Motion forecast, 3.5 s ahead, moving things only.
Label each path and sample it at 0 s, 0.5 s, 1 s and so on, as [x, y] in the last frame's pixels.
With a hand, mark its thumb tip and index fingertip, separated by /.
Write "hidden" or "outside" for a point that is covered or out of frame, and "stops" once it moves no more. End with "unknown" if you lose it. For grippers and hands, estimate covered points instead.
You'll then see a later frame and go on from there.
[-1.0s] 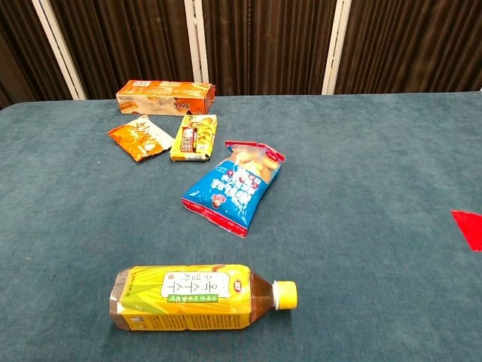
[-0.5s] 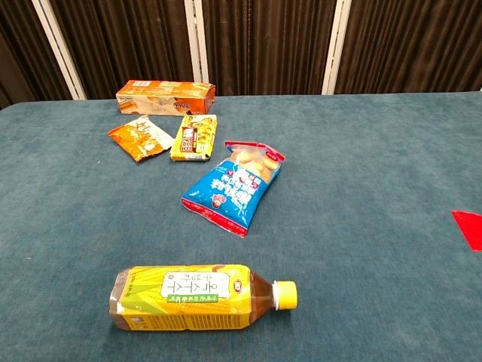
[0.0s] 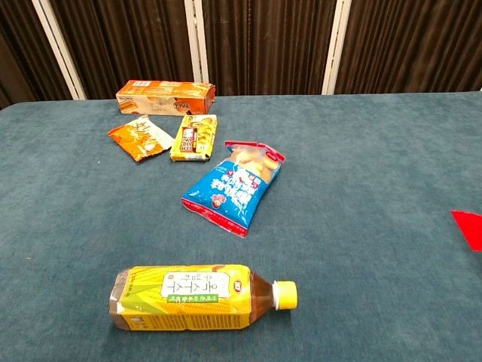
red paper sheet: [473, 229] [473, 229] [473, 229] [473, 229] [472, 228] [471, 225] [471, 211] [471, 195]
right robot hand: outside [480, 253]/[480, 239] [480, 253]/[479, 238] [480, 251]/[474, 237] [480, 248]/[475, 241] [480, 237]/[476, 233] [477, 205]/[473, 201] [473, 178]/[468, 174]

